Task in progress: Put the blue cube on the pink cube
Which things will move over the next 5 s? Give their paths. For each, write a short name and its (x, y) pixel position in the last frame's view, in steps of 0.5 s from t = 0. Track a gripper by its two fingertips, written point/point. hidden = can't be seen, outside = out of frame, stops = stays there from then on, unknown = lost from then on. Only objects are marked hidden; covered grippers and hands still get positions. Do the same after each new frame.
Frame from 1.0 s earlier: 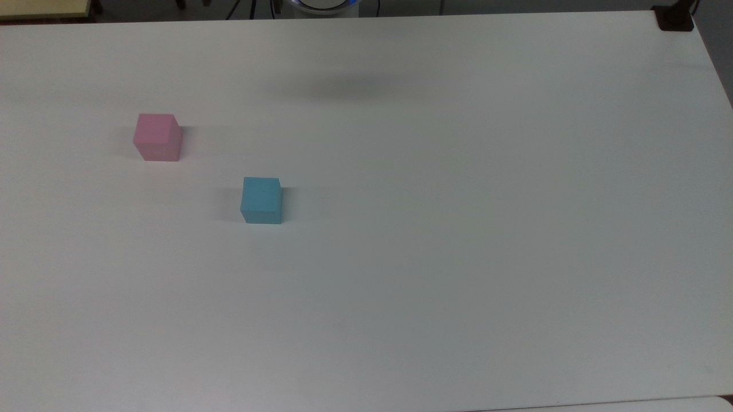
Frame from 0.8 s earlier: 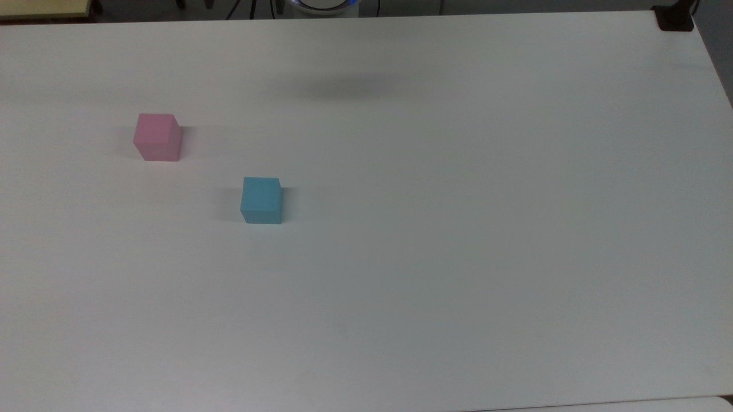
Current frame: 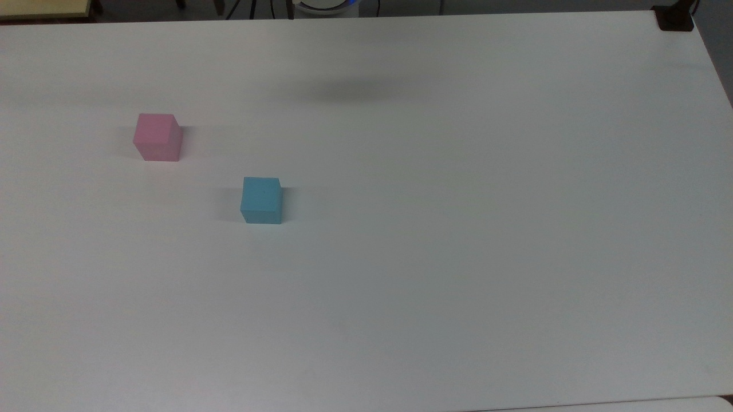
gripper: (224, 11)/(288, 15) (225, 13)/(288, 16) (229, 18)/(291, 21) (231, 18)/(293, 20) (230, 16)/(292, 18) (224, 17)/(286, 19) (207, 78)/(265, 82) (211, 143)/(265, 148) (213, 178)/(265, 184) (224, 184)/(275, 189) (231, 197)/(281, 202)

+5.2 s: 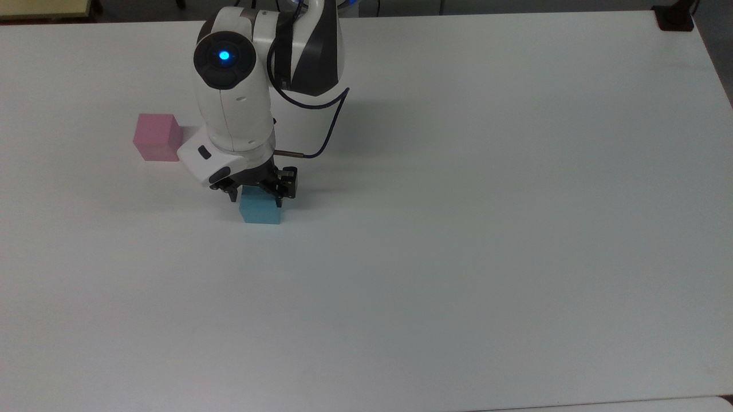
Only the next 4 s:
blue cube: (260, 200) (217, 159) (167, 103) (148, 96) (146, 111) stops
gripper: (235, 202)/(277, 206) (202, 162)/(235, 168) (139, 87)/(174, 91) (129, 107)/(161, 112) (129, 113)/(160, 117) (122, 117)/(163, 122) (107, 90)/(160, 97) (132, 4)/(189, 17) outside/(248, 5)

